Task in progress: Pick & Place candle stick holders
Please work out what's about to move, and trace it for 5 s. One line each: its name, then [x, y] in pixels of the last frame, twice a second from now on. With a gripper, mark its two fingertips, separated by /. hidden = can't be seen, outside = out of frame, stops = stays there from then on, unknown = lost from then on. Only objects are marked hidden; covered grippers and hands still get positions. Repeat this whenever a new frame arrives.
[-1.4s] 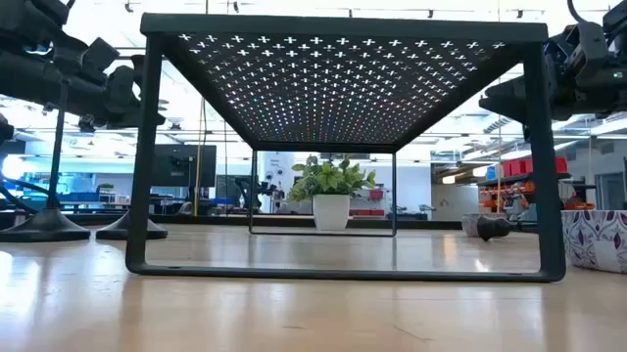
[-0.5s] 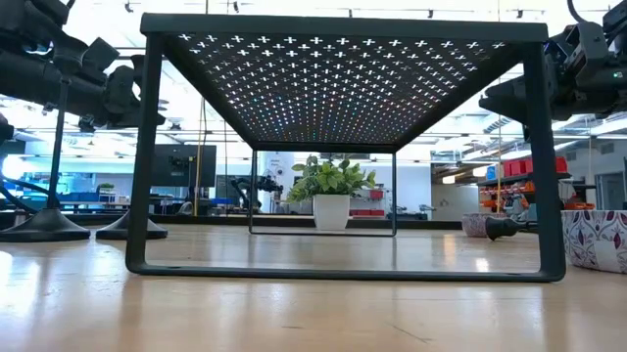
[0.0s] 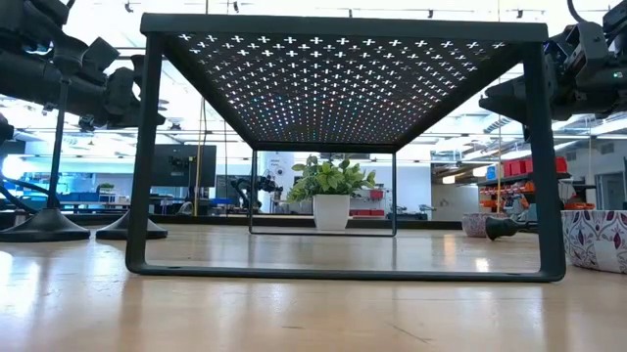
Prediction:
left gripper: [165, 120]/[162, 118] [166, 102]/[162, 101] [167, 84]/[163, 83] [156, 79]/[159, 77] [138, 82]/[151, 77] [120, 85]/[143, 78] [102, 62]/[136, 40] [69, 72]/[108, 53] [34, 89]/[75, 79] [0, 112]/[41, 110] [37, 129]/[65, 109]

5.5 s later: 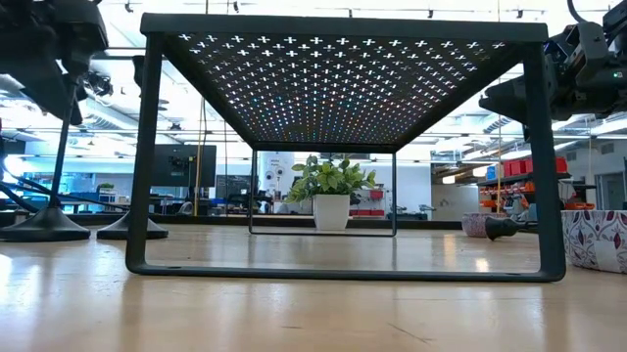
tall black candlestick holder: [61, 142] [69, 140] [72, 137] [82, 44] [138, 12] [240, 20] [295, 48] [312, 58] [320, 64] stops
left gripper: [76, 124]/[85, 98] [92, 124]/[97, 97] [94, 124]/[93, 101] [75, 44]/[95, 31] outside outside [306, 54]/[311, 49] [312, 58]/[317, 53] [315, 63]/[326, 58] [299, 59]/[313, 54] [278, 53]/[294, 49]

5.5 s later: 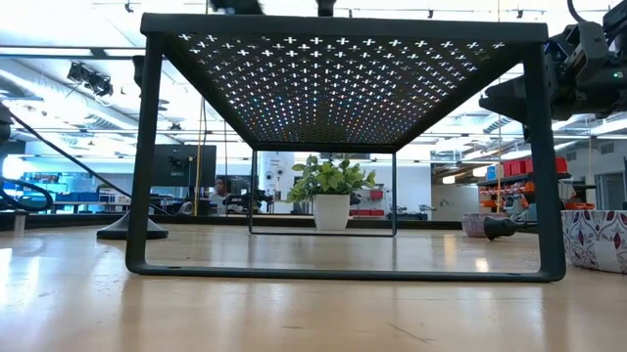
black candlestick holder: [139, 150] [139, 150] [139, 150] [139, 150] [141, 150] [141, 150] [140, 146] [150, 88] [186, 70] [227, 66] [269, 61]
left gripper: [257, 47]/[274, 44] [155, 53]/[176, 50] [99, 97]/[114, 96] [122, 115]/[130, 110] [141, 125]/[147, 119] [148, 126]/[152, 121] [149, 124]/[152, 119] [159, 52]/[162, 48] [192, 37]/[196, 33] [231, 41]/[235, 37] [270, 45]/[273, 41]

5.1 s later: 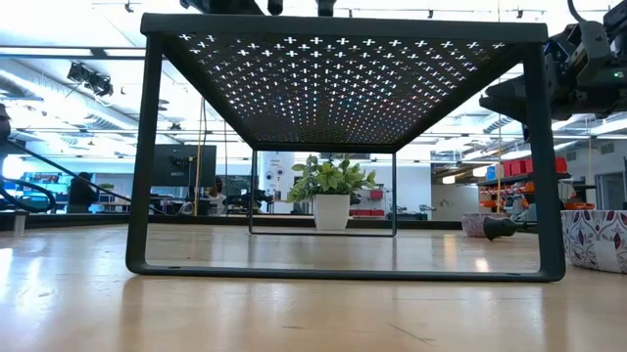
left gripper: [277, 46]/[281, 42] [279, 47]/[283, 43] [288, 50]/[292, 46] [284, 53]/[289, 48] [282, 53]/[291, 47] [280, 53]/[293, 46] [276, 52]/[294, 44] [256, 39]/[283, 24] [217, 23]/[254, 2] [202, 17]/[219, 0] [198, 17]/[214, 0]
right gripper: [479, 103]/[485, 92] [479, 103]/[485, 92] [479, 103]/[485, 92] [479, 103]/[485, 92] [482, 100]/[489, 88] [484, 96]/[493, 84] [489, 92]/[500, 78] [489, 90]/[500, 77] [502, 93]/[507, 81] [558, 143]/[534, 132] [598, 166]/[574, 136]

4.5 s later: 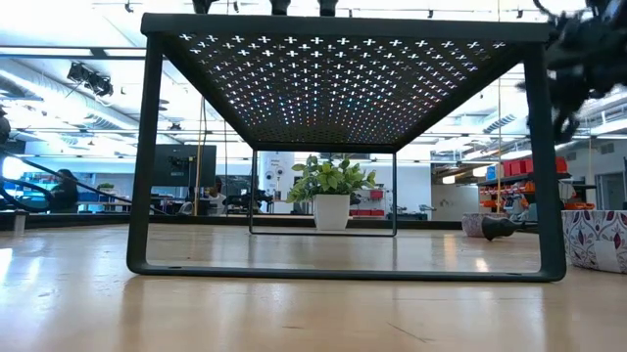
black candlestick holder: [538, 227] [539, 227] [538, 227] [539, 227] [520, 188] [496, 140] [472, 92] [427, 57] [406, 49] [381, 61] [375, 66]
left gripper: [202, 17]/[219, 0] [198, 17]/[214, 0] [197, 17]/[217, 0] [196, 17]/[230, 0] [195, 17]/[236, 0] [195, 17]/[239, 1] stops
right gripper: [558, 143]/[534, 132] [598, 166]/[574, 136] [587, 209]/[573, 189] [565, 232]/[555, 222] [533, 192]/[528, 185] [499, 139]/[498, 133] [464, 86]/[468, 81] [422, 57]/[427, 53] [403, 49]/[408, 45] [379, 61]/[384, 57] [373, 66]/[378, 62]

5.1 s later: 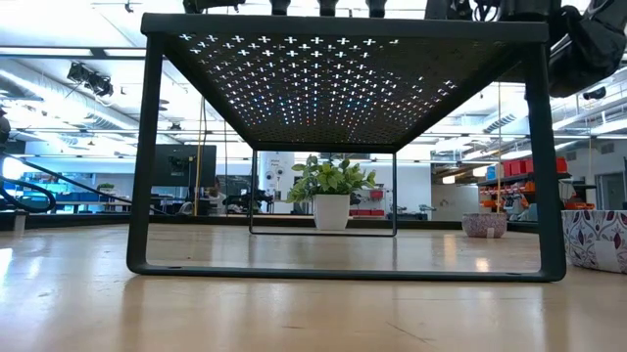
right gripper: [372, 66]/[377, 63] [372, 66]/[378, 62] [373, 69]/[381, 61] [374, 73]/[385, 61] [378, 74]/[392, 61] [406, 82]/[416, 71] [435, 136]/[451, 143] [452, 170]/[472, 171] [468, 204]/[493, 200] [473, 221]/[497, 214] [469, 228]/[488, 220]

